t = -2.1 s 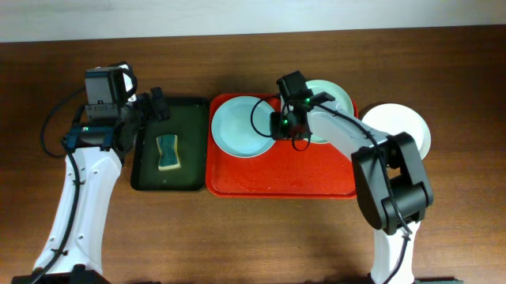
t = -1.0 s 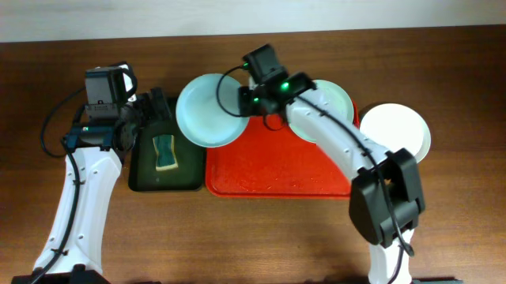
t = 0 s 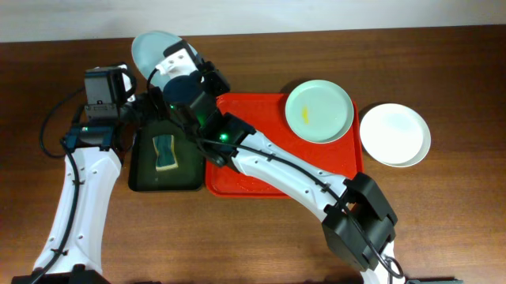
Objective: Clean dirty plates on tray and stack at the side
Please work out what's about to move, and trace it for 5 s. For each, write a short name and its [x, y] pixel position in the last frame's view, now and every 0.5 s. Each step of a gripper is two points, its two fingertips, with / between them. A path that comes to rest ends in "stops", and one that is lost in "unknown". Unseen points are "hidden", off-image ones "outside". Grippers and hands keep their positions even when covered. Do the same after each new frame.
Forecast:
light blue plate: [161, 66] [172, 73] [183, 80] [295, 67] [399, 105] [405, 132] [396, 134] stops
robot's left gripper: [121, 111]/[160, 99] [121, 111]/[160, 99] [121, 111]/[160, 99] [121, 111]/[160, 99] [121, 111]/[160, 99] [121, 111]/[160, 99] [121, 111]/[160, 99] [121, 111]/[160, 99] [121, 111]/[160, 99] [188, 131]/[191, 131] [195, 107]/[207, 107]
robot's right gripper: [199, 56]/[199, 56] [201, 52]/[201, 52] [223, 72]/[223, 72] [332, 80]/[332, 80] [432, 134]/[432, 134] [436, 143]/[441, 147] [408, 135]/[425, 145] [326, 131]/[352, 133] [276, 131]/[309, 125] [280, 128]/[314, 124] [280, 128]/[313, 124]

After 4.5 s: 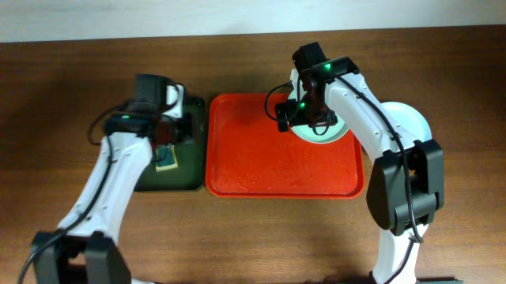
robot's left gripper: [188, 131]/[191, 131] [195, 107]/[207, 107] [204, 117]/[211, 117] [206, 123]/[207, 123] [207, 123]/[207, 123] [209, 124]/[209, 124] [209, 124]/[209, 124] [210, 125]/[211, 125] [185, 107]/[200, 107] [191, 157]/[191, 157] [202, 174]/[202, 174]

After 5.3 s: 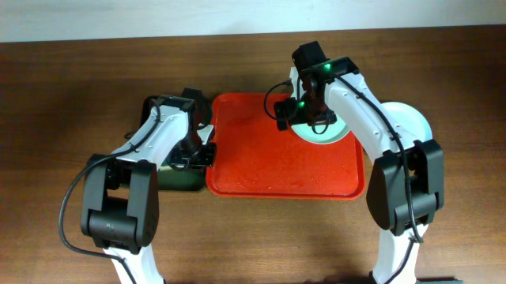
pale green plate: [319, 111] [319, 111] [319, 111] [319, 111] [322, 125] [315, 131] stops
robot's left gripper: [203, 174]/[203, 174] [201, 167]/[201, 167] [176, 125]/[183, 125] [175, 127]/[184, 127] [175, 127]/[184, 127] [168, 127]/[176, 127] stops
robot's right gripper: [279, 126]/[313, 122] [279, 125]/[312, 121] [293, 120]/[307, 118] [289, 124]/[294, 123] [280, 143]/[293, 141] [229, 179]/[229, 179] [226, 184]/[226, 184] [227, 194]/[227, 194] [229, 167]/[229, 167] [215, 180]/[215, 180] [210, 173]/[210, 173]

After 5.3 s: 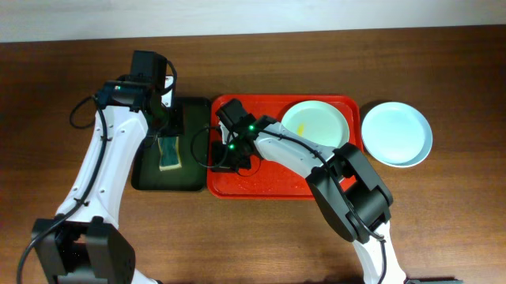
pale green plate: [315, 131] [315, 131] [314, 131] [314, 132] [313, 132] [311, 132] [300, 137] [278, 150] stops
robot's left gripper: [164, 128]/[173, 127] [164, 128]/[173, 127] [164, 128]/[173, 128] [164, 128]/[173, 128] [164, 128]/[173, 128] [164, 128]/[173, 128] [151, 126]/[162, 124] [159, 147]/[168, 146] [162, 153]/[172, 152] [164, 156]/[172, 154] [171, 152]/[171, 152]
robot's right gripper: [212, 170]/[212, 170] [210, 171]/[210, 171] [255, 134]/[274, 134] [343, 136]/[359, 141] [347, 134]/[350, 134] [345, 137]/[347, 137] [330, 144]/[330, 144] [311, 152]/[312, 152] [312, 152]/[312, 152] [312, 152]/[312, 152] [303, 150]/[320, 153]

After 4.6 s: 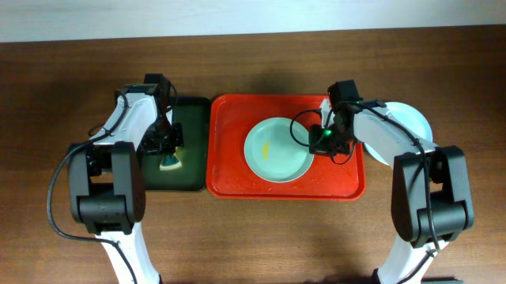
pale green plate: [278, 150] [278, 150] [278, 150] [276, 150] [273, 152] [269, 154] [259, 153] [251, 156] stops
green and yellow sponge: [169, 152] [170, 146] [161, 112] [164, 113] [166, 114] [166, 117] [168, 123] [179, 125] [199, 131] [232, 146] [235, 150]
robot's left gripper: [168, 155]/[170, 155] [170, 144]/[170, 144] [159, 112]/[159, 112] [165, 115]/[165, 115] [166, 117]/[166, 117] [166, 117]/[166, 117] [167, 125]/[167, 125] [181, 125]/[181, 125] [206, 132]/[206, 132] [232, 148]/[232, 148] [235, 152]/[235, 152]
robot's right gripper: [312, 152]/[312, 152] [304, 150]/[321, 152] [310, 150]/[316, 151] [306, 155]/[311, 155] [309, 156]/[310, 156] [301, 157]/[301, 157] [292, 156]/[293, 156] [284, 159]/[284, 159] stops

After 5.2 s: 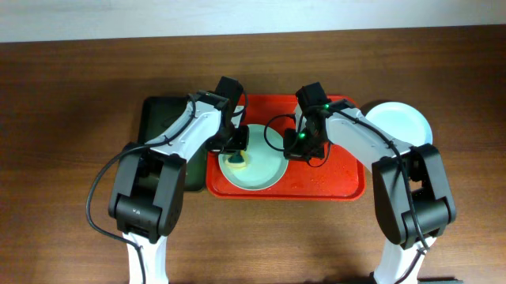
green and yellow sponge: [236, 150] [243, 150] [241, 135] [237, 136] [237, 137] [246, 135] [242, 141] [234, 146] [241, 140] [244, 132] [226, 118]
robot's left gripper: [238, 152]/[238, 152] [246, 152]/[246, 152] [247, 139]/[247, 139] [239, 139]/[239, 139] [238, 138]/[238, 138] [255, 141]/[255, 141] [235, 143]/[235, 143] [235, 154]/[235, 154] [242, 140]/[242, 140] [257, 137]/[257, 137] [205, 120]/[205, 120]

